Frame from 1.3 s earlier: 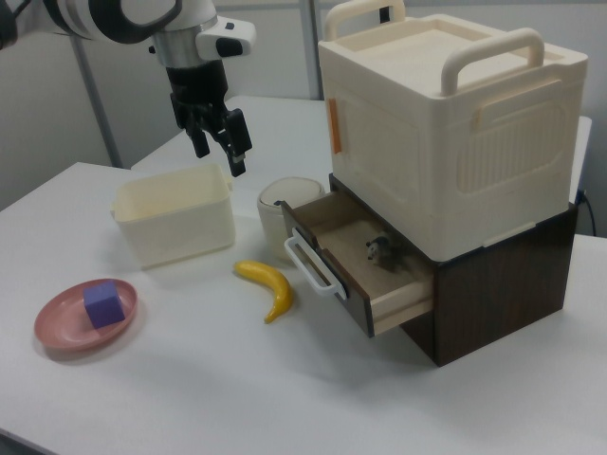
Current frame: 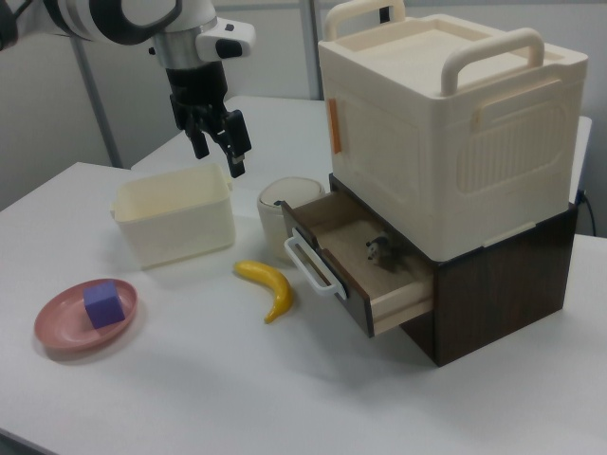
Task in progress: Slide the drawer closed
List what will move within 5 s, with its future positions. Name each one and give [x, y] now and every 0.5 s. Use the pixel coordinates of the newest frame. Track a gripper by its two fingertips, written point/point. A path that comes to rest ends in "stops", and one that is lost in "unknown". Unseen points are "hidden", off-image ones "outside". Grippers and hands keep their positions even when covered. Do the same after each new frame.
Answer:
dark wooden drawer with white handle: [365, 258] [365, 258] [365, 258] [365, 258] [365, 258] [379, 253] [401, 245] [425, 237] stops
robot gripper: [202, 155]/[238, 174] [188, 178]/[221, 195] [175, 200]/[204, 216] [213, 238]/[234, 253] [251, 276]/[264, 291] [291, 275]/[302, 288] [322, 268]/[334, 279] [346, 262]/[357, 271] [328, 263]/[339, 273] [310, 264]/[320, 276] [262, 222]/[278, 234]

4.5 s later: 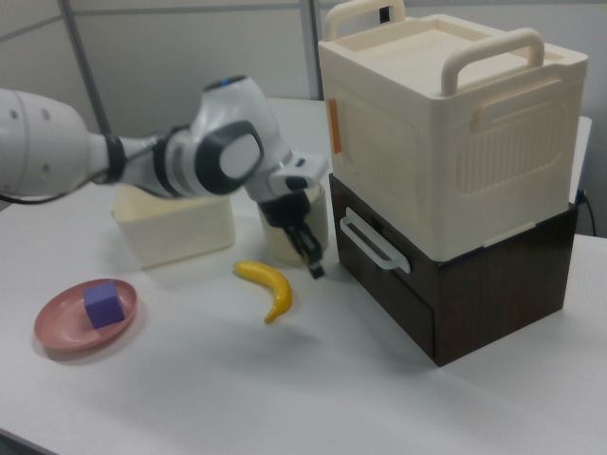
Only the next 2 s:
robot gripper: [308, 264]/[319, 276] [257, 218]/[274, 230] [206, 171]/[230, 185] [205, 167]/[238, 183] [204, 164]/[246, 182]

